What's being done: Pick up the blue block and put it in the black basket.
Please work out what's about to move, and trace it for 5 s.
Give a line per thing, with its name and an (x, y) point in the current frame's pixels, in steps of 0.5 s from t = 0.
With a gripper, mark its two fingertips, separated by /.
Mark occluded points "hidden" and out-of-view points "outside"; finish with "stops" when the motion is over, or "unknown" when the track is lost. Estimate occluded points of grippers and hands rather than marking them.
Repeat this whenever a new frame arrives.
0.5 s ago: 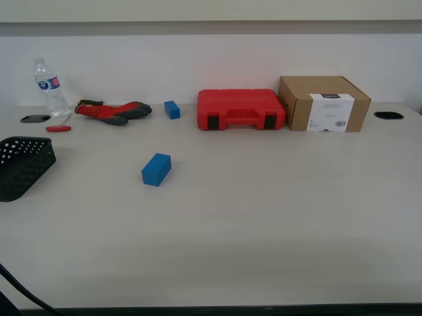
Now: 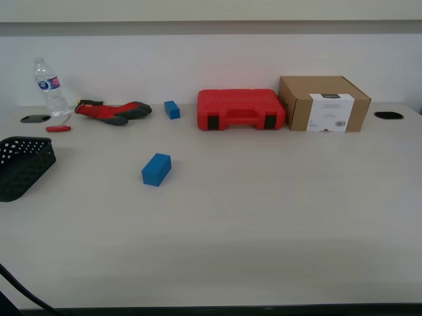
blue block: (157, 170) (157, 170) (157, 170) (157, 170) (157, 170) (148, 163) (98, 128) (39, 108) hidden (0, 145) (5, 170)
robot's left gripper: outside (69, 9)/(69, 9) (130, 135)/(130, 135) (164, 161)/(168, 161) (141, 148)/(166, 155) (158, 181)/(170, 183) (145, 125)/(155, 130) (30, 123)/(46, 125) outside outside/(8, 154) outside/(11, 155)

